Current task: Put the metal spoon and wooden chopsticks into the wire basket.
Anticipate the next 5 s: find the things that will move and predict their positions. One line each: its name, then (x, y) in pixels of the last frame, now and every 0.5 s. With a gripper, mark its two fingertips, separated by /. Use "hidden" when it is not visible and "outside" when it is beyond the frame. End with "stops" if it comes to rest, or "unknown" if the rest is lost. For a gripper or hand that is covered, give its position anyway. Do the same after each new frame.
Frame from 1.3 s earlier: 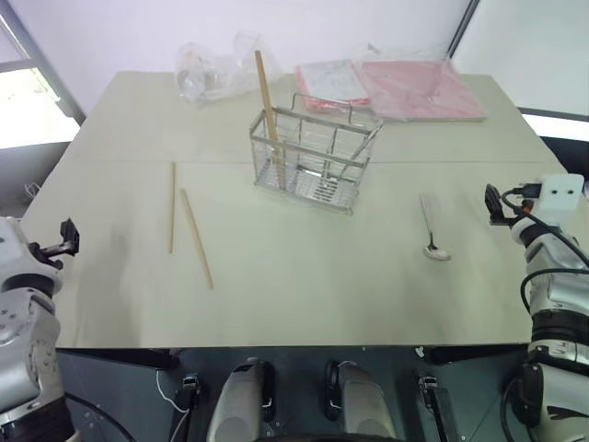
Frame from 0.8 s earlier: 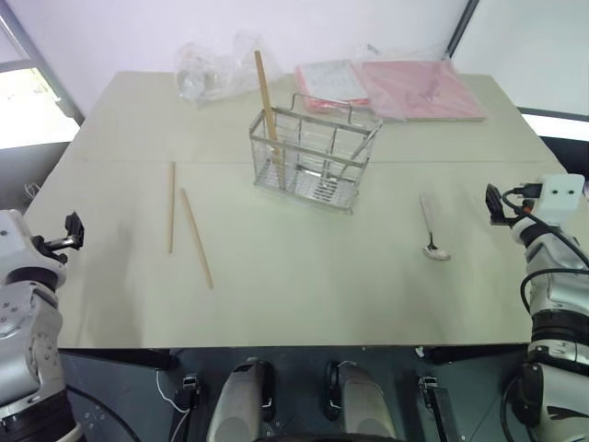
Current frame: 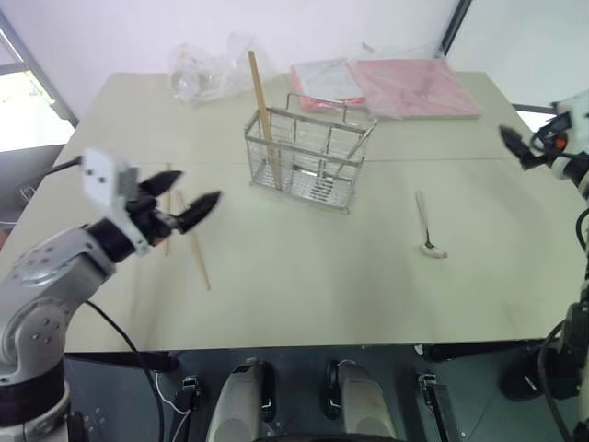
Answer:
metal spoon: (426, 227) (421, 227) (421, 227) (414, 230) (401, 214) (383, 53) (359, 111) (331, 165) stops
left gripper: (222, 192)/(183, 171) (297, 216)/(271, 182) (304, 208)/(276, 176) (302, 200)/(273, 168) (292, 195)/(263, 164) (283, 168)/(255, 137) (269, 152)/(235, 124) (248, 128)/(209, 109) (191, 154)/(152, 150) (173, 172)/(136, 175) (166, 188)/(151, 189)
right gripper: (500, 126)/(550, 104) (429, 179)/(459, 174) (410, 213)/(441, 225) (404, 226)/(421, 230) (400, 206)/(404, 209) (374, 68)/(375, 64) (362, 73)/(371, 67) (365, 70)/(380, 63) (391, 113)/(395, 98) (403, 136)/(404, 119) (408, 136)/(410, 120)

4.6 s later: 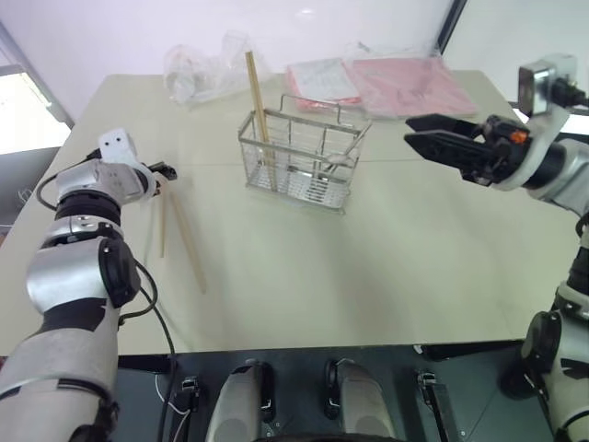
metal spoon: (329, 168) (331, 168) (334, 168) (338, 168) (338, 168) (340, 169) (342, 169) (341, 169) (346, 169) stops
wooden chopstick: (164, 212) (166, 209) (121, 155) (215, 37) (248, 59) (271, 111) (273, 117) (271, 118) (277, 119) stops
wooden chopstick: (190, 242) (190, 242) (192, 241) (196, 239) hidden (198, 238) (199, 238) (198, 238) (204, 234) (151, 41) (269, 63)
left gripper: (174, 175)/(139, 178) (164, 192)/(155, 192) (112, 133)/(105, 134) (209, 6)/(201, 6) (247, 38)/(240, 37) (267, 70)/(243, 69) (210, 127)/(172, 131) (205, 182)/(169, 189) (197, 204)/(184, 207) (122, 0)/(115, 0) (258, 0)/(250, 0)
right gripper: (403, 138)/(405, 122) (410, 135)/(411, 120) (408, 150)/(411, 135) (414, 171)/(418, 154) (420, 167)/(426, 152) (424, 163)/(430, 149) (417, 161)/(422, 148) (410, 168)/(415, 155) (405, 179)/(412, 165) (410, 169)/(417, 156) (416, 170)/(425, 159)

